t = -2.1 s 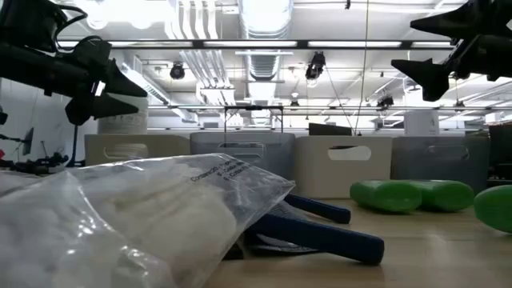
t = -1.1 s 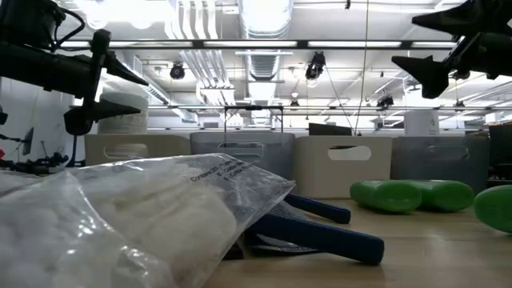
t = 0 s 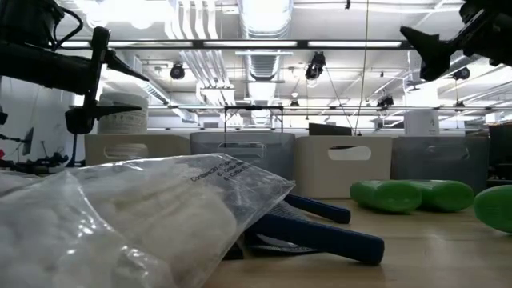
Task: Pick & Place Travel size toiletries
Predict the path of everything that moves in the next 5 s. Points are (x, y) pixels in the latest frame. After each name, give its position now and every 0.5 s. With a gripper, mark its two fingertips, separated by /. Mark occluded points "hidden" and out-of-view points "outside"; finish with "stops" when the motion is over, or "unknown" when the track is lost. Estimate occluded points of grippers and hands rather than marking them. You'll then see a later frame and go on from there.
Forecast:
robot's right gripper: outside/(399, 29) outside/(391, 45) outside/(427, 45) outside outside outside outside outside outside outside outside

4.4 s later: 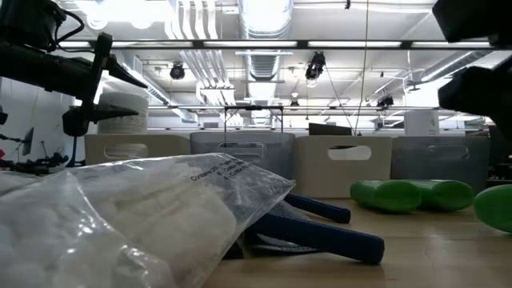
green bottle: (506, 209) (506, 209) (502, 209) (504, 207) (500, 186) (476, 147) (445, 102) (422, 97) (419, 139) hidden hidden
robot's right gripper: outside outside outside outside outside outside (452, 70)/(469, 83) (408, 103)/(426, 110) (403, 148)/(421, 155) (398, 167)/(425, 175) (366, 125)/(397, 141)

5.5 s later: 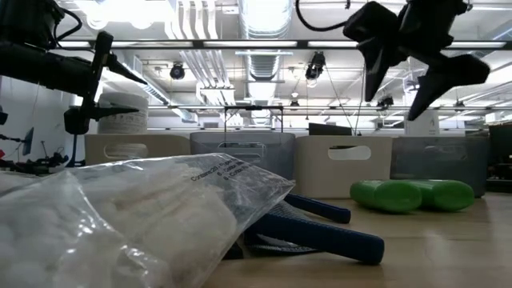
green bottle: (435, 195) (439, 195) (443, 195) (445, 187) (439, 151) (434, 115) hidden hidden hidden hidden hidden
robot's left gripper: (138, 114)/(148, 90) (137, 115)/(148, 91) (137, 115)/(148, 91) (138, 115)/(148, 91) (138, 115)/(148, 90) (138, 115)/(148, 90) (138, 115)/(148, 90) (138, 115)/(148, 90) (138, 115)/(148, 90) (140, 108)/(148, 83) (143, 80)/(144, 50)
robot's right gripper: (370, 104)/(410, 121) (389, 152)/(447, 157) (408, 179)/(464, 184) (436, 208)/(470, 208) (443, 208)/(457, 207) (448, 154)/(461, 159) (414, 75)/(433, 81) (419, 138)/(439, 141) (413, 145)/(444, 149) (380, 106)/(415, 118) (373, 91)/(405, 105)

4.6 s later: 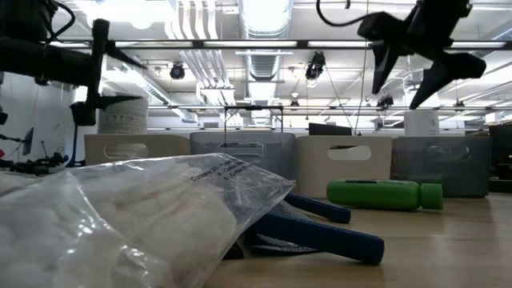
blue disposable razor: (290, 231) (290, 231) (290, 231) (290, 231) (290, 231) (290, 231) (288, 231) (283, 229) (277, 227) (259, 215) (220, 139)
robot's left gripper: (145, 99)/(151, 73) (141, 67)/(140, 39) (157, 49)/(147, 24) (183, 40)/(171, 13) (200, 44)/(183, 18) (250, 57)/(225, 28) (280, 139)/(252, 134) (261, 197)/(233, 212) (242, 216)/(214, 236) (220, 226)/(208, 234) (216, 148)/(210, 149)
robot's right gripper: (375, 95)/(409, 109) (374, 92)/(406, 105) (399, 88)/(430, 105) (406, 42)/(440, 82) (405, 21)/(437, 69) (400, 12)/(445, 61) (401, 18)/(440, 65) (404, 22)/(441, 68) (404, 23)/(442, 68) stops

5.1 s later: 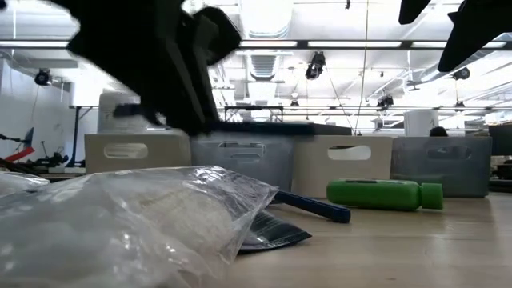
blue disposable razor: (212, 124) (196, 34) (154, 99) hidden hidden hidden hidden hidden hidden hidden hidden
blue disposable razor: (294, 202) (294, 202) (294, 202) (294, 202) (294, 202) (294, 202) (294, 202) (294, 202) (294, 202) (287, 202) (280, 197)
robot's left gripper: (211, 122)/(206, 122) (194, 39)/(197, 36) (158, 105)/(161, 102) (149, 136)/(161, 127) (181, 59)/(185, 31) (173, 21)/outside (249, 47)/(230, 42) (301, 130)/(285, 139) (295, 167)/(279, 178) (285, 200)/(269, 212) (264, 205)/(257, 209)
robot's right gripper: (406, 26)/(443, 70) (390, 30)/(434, 71) (380, 34)/(424, 72) (382, 39)/(425, 76) (384, 39)/(427, 77) (397, 30)/(443, 74) (400, 30)/(446, 77) (408, 4)/(456, 60) outside/(433, 3) outside/(433, 0) outside/(437, 8)

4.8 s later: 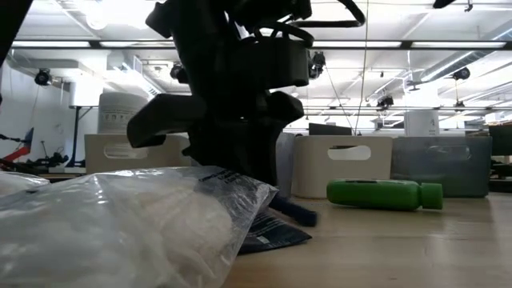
blue disposable razor: (276, 203) (286, 188) (215, 121) (173, 82) hidden hidden hidden hidden hidden hidden hidden
robot's left gripper: (268, 204)/(253, 212) (266, 182)/(262, 184) (225, 51)/(227, 48) (156, 114)/(160, 111) (146, 139)/(156, 132) (187, 45)/(187, 20) (206, 67)/(206, 55) (233, 133)/(233, 133) (243, 146)/(244, 146) (251, 121)/(248, 122) (258, 171)/(253, 185)
robot's right gripper: outside/(436, 7) outside/(438, 9) outside/(433, 12) outside/(425, 14) outside/(425, 14) outside/(431, 15) outside/(424, 20) outside/(424, 22) outside/(424, 24) outside/(430, 34) outside/(431, 37)

